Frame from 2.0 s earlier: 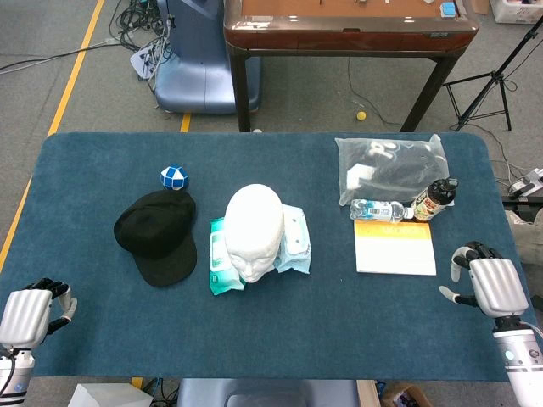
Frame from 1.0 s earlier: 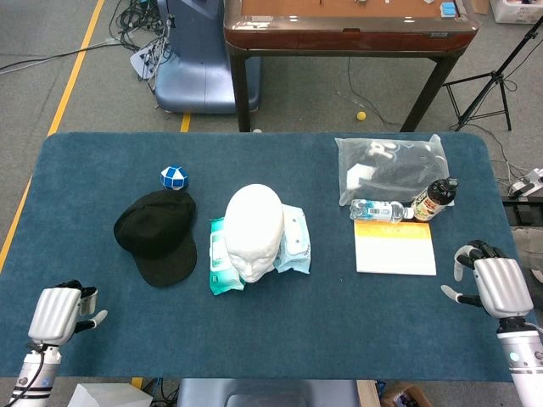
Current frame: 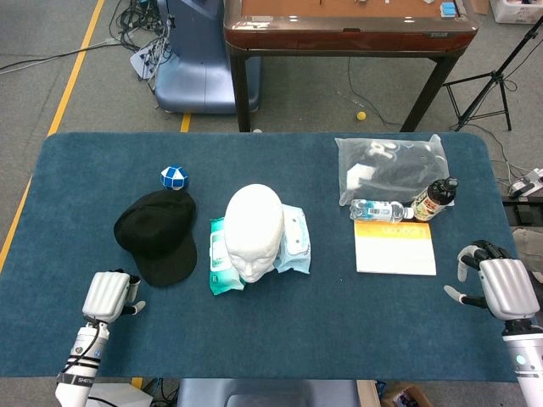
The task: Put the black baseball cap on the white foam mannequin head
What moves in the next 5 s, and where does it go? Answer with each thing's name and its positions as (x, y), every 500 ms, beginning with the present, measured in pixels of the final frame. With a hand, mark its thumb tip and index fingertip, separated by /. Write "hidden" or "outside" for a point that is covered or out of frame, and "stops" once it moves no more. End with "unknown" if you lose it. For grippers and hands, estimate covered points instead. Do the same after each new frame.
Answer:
black baseball cap: (158, 236) (158, 236) (158, 236) (158, 236) (158, 234) (152, 227) stops
left robot hand: (143, 303)/(132, 299) (155, 297)/(144, 292) (162, 293)/(152, 287) (164, 290)/(153, 284) (163, 287)/(151, 281) (149, 278)/(137, 273) (146, 281)/(134, 276) (150, 286)/(140, 279) (155, 283)/(145, 276) (157, 281)/(147, 274) (155, 276)/(144, 270)

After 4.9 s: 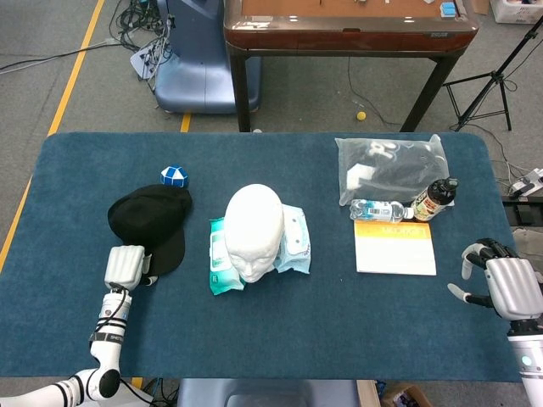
black baseball cap: (151, 227) (148, 221) (147, 214) (146, 212) (149, 210) (150, 209) (148, 207) (146, 202) (146, 196) (151, 192) (158, 181)
left robot hand: (156, 278)/(145, 271) (151, 269)/(142, 263) (151, 260)/(145, 247) (150, 255)/(147, 240) (148, 252)/(147, 240) (147, 249)/(147, 238) (143, 245)/(143, 235) (134, 235)/(134, 227) (128, 224)/(130, 216) (129, 212)/(131, 204) (134, 199)/(136, 191)

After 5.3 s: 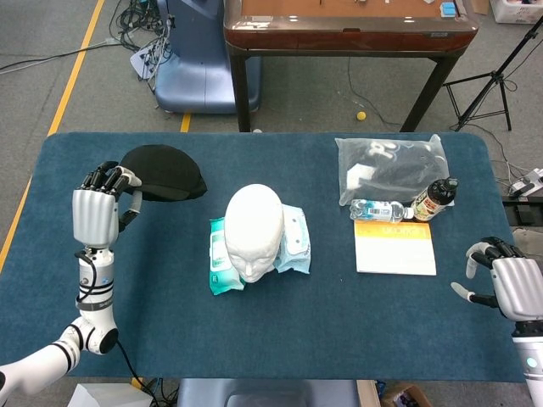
black baseball cap: (162, 174) (186, 163) (206, 163) (234, 169) (255, 188) (252, 209) (249, 225) (251, 234) stops
left robot hand: (137, 191)/(140, 183) (157, 182)/(159, 174) (177, 185)/(180, 176) (207, 192)/(210, 183) (228, 214)/(232, 203) (223, 243)/(227, 232) (219, 267)/(224, 255) (220, 280)/(226, 267) (217, 278)/(227, 259) (215, 279)/(221, 248) (208, 283)/(208, 242)

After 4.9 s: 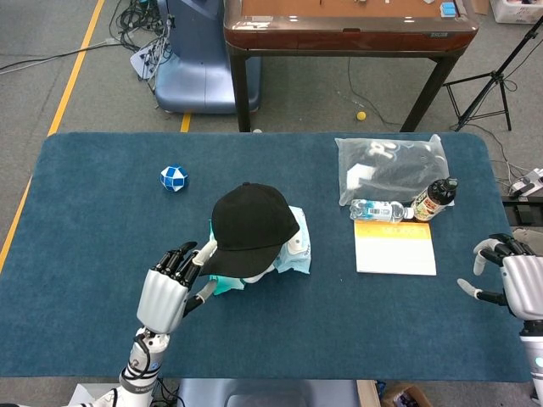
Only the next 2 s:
left robot hand: (215, 282)/(215, 242) (180, 287)/(181, 242) (142, 290)/(141, 246) (108, 301)/(105, 269) (91, 310)/(87, 289)

